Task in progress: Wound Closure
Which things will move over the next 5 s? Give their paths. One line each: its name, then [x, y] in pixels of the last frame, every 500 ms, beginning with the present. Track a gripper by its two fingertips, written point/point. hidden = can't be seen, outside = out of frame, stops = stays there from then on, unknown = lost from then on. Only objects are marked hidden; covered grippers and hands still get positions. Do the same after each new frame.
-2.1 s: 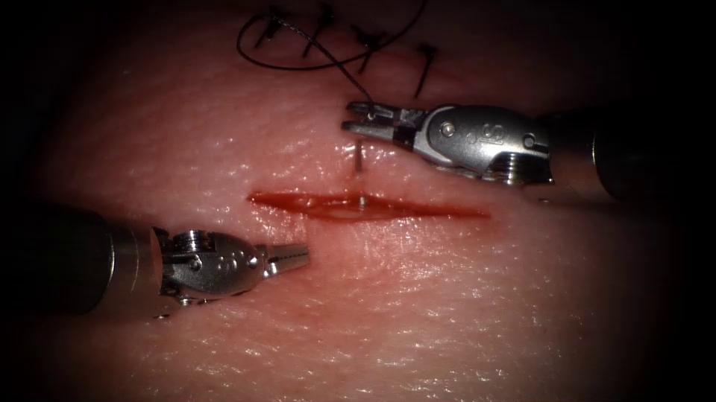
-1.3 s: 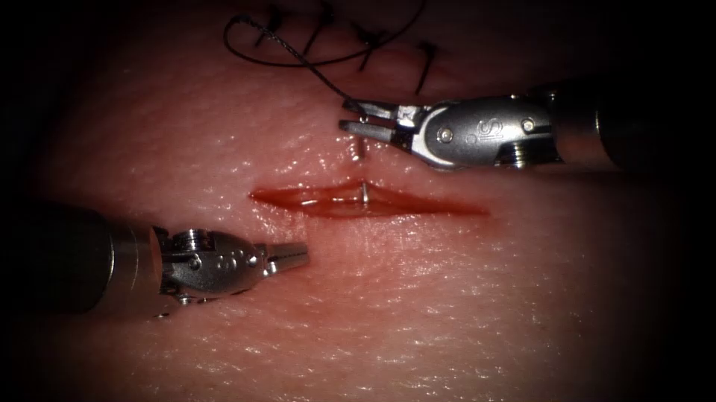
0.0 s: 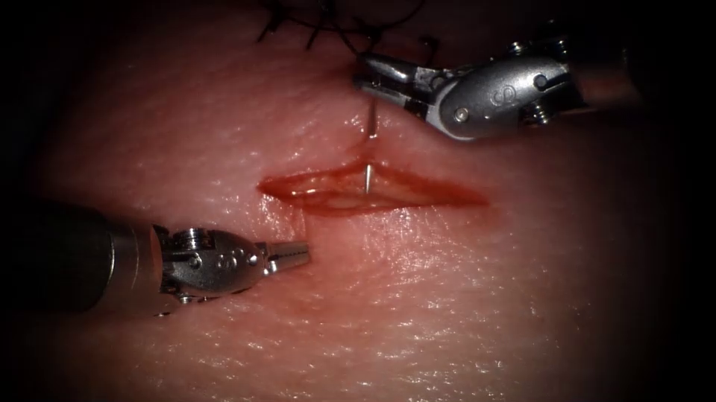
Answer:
curved suture needle: [370, 143] [369, 130] [368, 136] [363, 150] [363, 145] [363, 141] [365, 137] [367, 128] [369, 122] [372, 141] [373, 174]
black suture thread: [341, 22] [347, 18] [346, 20] [342, 24] [345, 20] [348, 16] [350, 15] [361, 11] [373, 8] [362, 14] [345, 27]
left gripper: [307, 247]/[309, 259] [305, 248]/[308, 260] [305, 248]/[308, 260] [306, 249]/[308, 261] [307, 247]/[309, 260] [309, 246]/[311, 258] [326, 247]/[332, 268] [338, 248]/[346, 275] stops
right gripper: [361, 58]/[354, 80] [360, 36]/[354, 54] [361, 44]/[355, 63] [355, 59]/[348, 79] [357, 51]/[350, 70] [359, 43]/[352, 62] [362, 38]/[353, 55] [363, 25]/[352, 41] [363, 17]/[353, 32] [364, 40]/[354, 56] [357, 82]/[348, 97]

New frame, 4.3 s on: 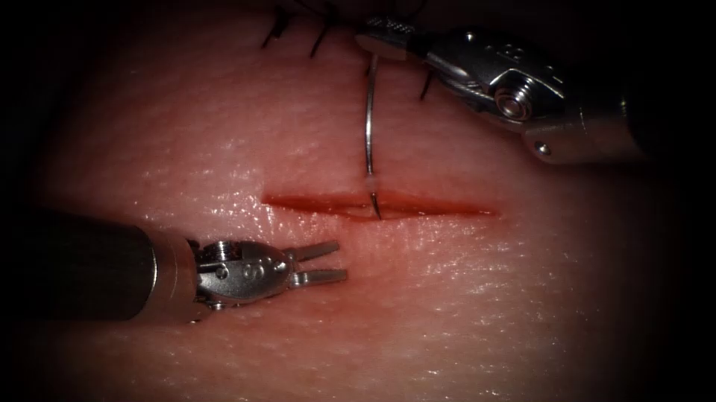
curved suture needle: [371, 127] [372, 161] [373, 194] [373, 215] [371, 215] [369, 216] [371, 217] [373, 197] [371, 199] [369, 201] [371, 205]
black suture thread: [369, 9] [352, 22] [335, 35] [324, 43] [322, 43] [321, 44] [320, 44] [336, 45] [337, 47] [339, 49] [334, 61]
left gripper: [339, 247]/[347, 275] [337, 246]/[345, 275] [336, 246]/[343, 275] [334, 246]/[342, 275] [333, 246]/[341, 275] [332, 247]/[341, 276] [331, 247]/[340, 276] [330, 241]/[339, 283] [318, 219]/[340, 318] [350, 211]/[364, 319] [371, 222]/[380, 300]
right gripper: [367, 23]/[357, 39] [360, 65]/[351, 80] [353, 107]/[345, 122] [349, 133]/[341, 147] [347, 135]/[339, 149] [346, 138]/[338, 151] [348, 133]/[339, 147] [399, 108]/[379, 145] [418, 131]/[398, 169] [420, 145]/[402, 183] [420, 146]/[403, 184]

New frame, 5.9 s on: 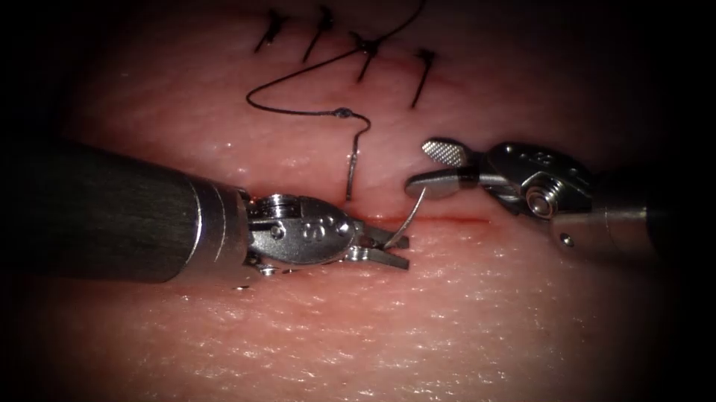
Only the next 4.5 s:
curved suture needle: [375, 212] [360, 231] [322, 248] [304, 224] [284, 102] [285, 28] [285, 92] [280, 154] [274, 169] [270, 181]
black suture thread: [324, 84] [319, 105] [338, 116] [332, 106] [348, 88] [361, 87] [359, 95] [355, 125] [350, 131] [346, 136]
left gripper: [408, 242]/[408, 265] [389, 265]/[388, 285] [352, 291]/[344, 315] [337, 267]/[331, 300] [338, 134]/[337, 172] [348, 46]/[351, 87] [339, 131]/[339, 170] [320, 204]/[319, 237] [316, 224]/[314, 252] [312, 240]/[311, 265]
right gripper: [422, 146]/[405, 185] [420, 150]/[402, 191] [420, 163]/[402, 206] [417, 181]/[399, 226] [409, 201]/[391, 248] [404, 209]/[388, 256] [403, 208]/[386, 256] [407, 208]/[389, 257] [415, 197]/[397, 249] [421, 189]/[403, 243]

